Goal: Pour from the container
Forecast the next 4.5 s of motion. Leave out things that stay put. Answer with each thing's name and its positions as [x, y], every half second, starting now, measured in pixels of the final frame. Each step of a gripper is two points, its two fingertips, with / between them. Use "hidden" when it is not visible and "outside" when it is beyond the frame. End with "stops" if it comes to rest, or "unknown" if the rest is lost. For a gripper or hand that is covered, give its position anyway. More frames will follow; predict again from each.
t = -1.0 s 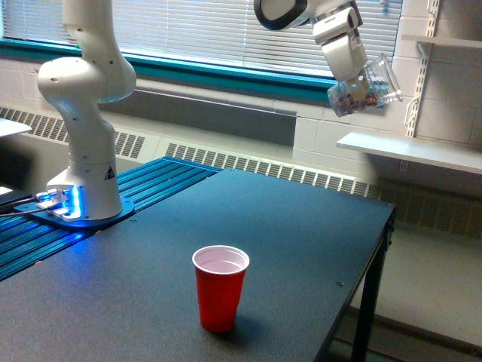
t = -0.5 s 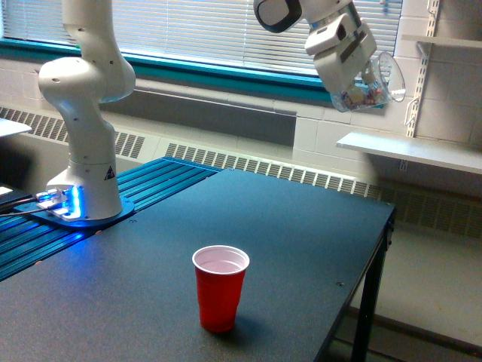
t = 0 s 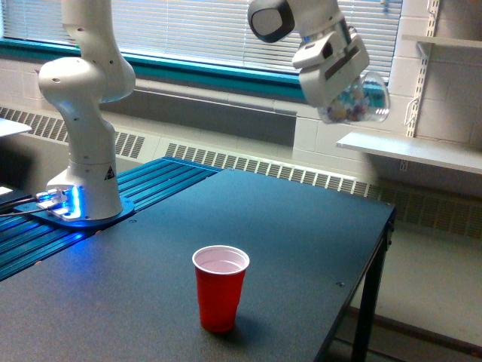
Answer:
clear plastic cup: [355, 99] [334, 127] [292, 150] [253, 166] [229, 178] [218, 190] [224, 192] [218, 197] [215, 202] [217, 203]
red plastic cup: [220, 287] [220, 287] [220, 287] [220, 287] [215, 286] [209, 287] [209, 287] [209, 287] [208, 290] [206, 293]
pile of wrapped candies: [346, 109] [324, 134] [285, 153] [248, 167] [223, 177] [213, 186] [220, 187] [217, 197] [216, 235] hidden
single wrapped candy: [358, 112] [333, 139] [293, 160] [253, 177] [226, 188] [212, 198] [219, 202] [214, 217] [225, 292] [230, 311]
gripper: [348, 109]/[349, 107] [323, 134]/[326, 133] [282, 156]/[286, 155] [247, 164]/[250, 163] [215, 176]/[219, 176] [214, 183]/[218, 183] [220, 185]/[225, 185] [216, 187]/[220, 187] [214, 193]/[218, 193] [215, 194]/[219, 194]

